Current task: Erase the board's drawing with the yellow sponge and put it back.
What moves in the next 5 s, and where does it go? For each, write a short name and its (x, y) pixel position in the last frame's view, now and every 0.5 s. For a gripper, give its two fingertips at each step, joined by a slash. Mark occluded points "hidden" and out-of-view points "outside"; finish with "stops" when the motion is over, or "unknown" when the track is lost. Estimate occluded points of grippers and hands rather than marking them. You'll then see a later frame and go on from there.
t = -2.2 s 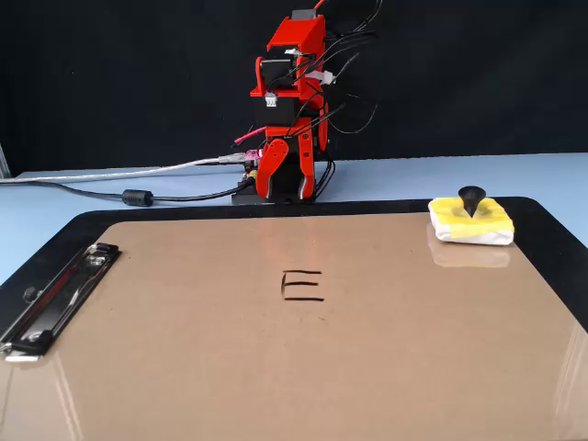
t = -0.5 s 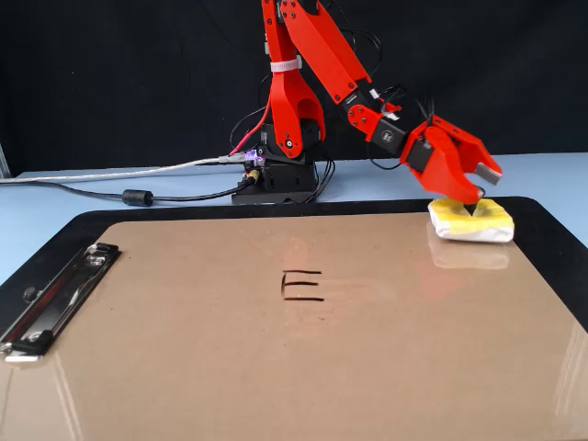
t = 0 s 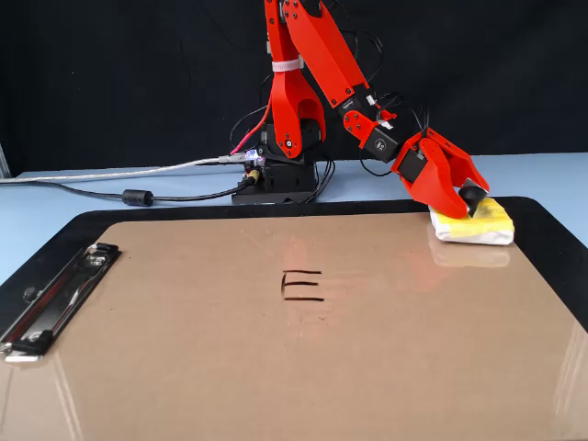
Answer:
yellow sponge with black knob: (471, 219) (465, 219) (458, 220) (374, 234) (291, 248) (287, 266) (304, 256) (310, 246) (317, 270) (295, 246) (290, 252)
red robot gripper: (467, 217)/(486, 192) (462, 217)/(480, 194) (457, 217)/(472, 197) (366, 229)/(389, 219) (276, 242)/(306, 242) (268, 263)/(300, 264) (288, 253)/(318, 253) (297, 244)/(324, 244) (303, 268)/(333, 267) (280, 243)/(308, 243) (273, 248)/(301, 249)

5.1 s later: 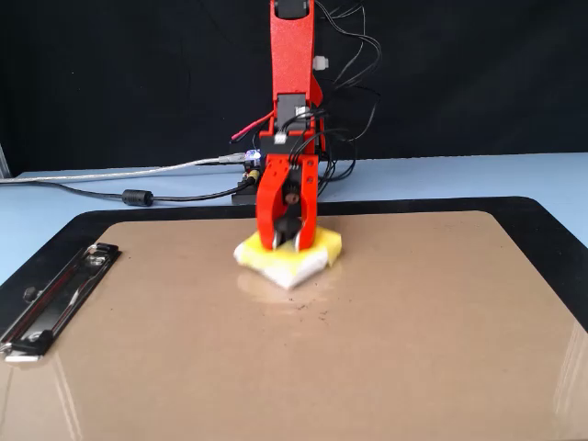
yellow sponge with black knob: (288, 253) (274, 268) (287, 268) (318, 268) (321, 298) (304, 288) (320, 246) (380, 223) (441, 200) (470, 203) (471, 227)
red robot gripper: (272, 249)/(300, 250) (256, 263)/(284, 265) (270, 263)/(300, 264) (303, 265)/(333, 264) (303, 296)/(337, 294) (285, 286)/(318, 286) (306, 247)/(333, 245) (372, 227)/(396, 218) (438, 207)/(460, 192) (471, 210)/(490, 193) (464, 204)/(496, 178)

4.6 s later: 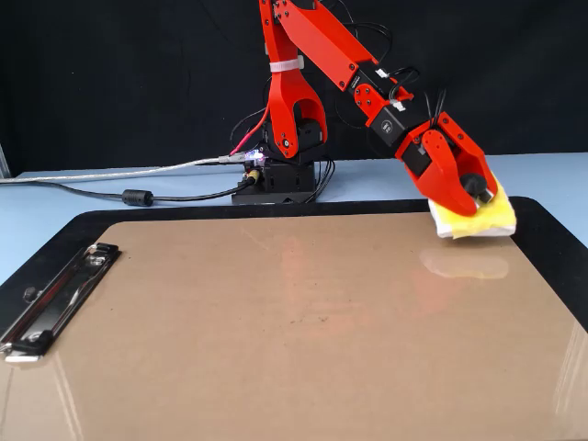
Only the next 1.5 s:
yellow sponge with black knob: (472, 207) (470, 232) stops
red robot gripper: (473, 214)/(492, 197) (461, 201)/(497, 174) (312, 149)/(356, 144) (281, 180)/(320, 180)

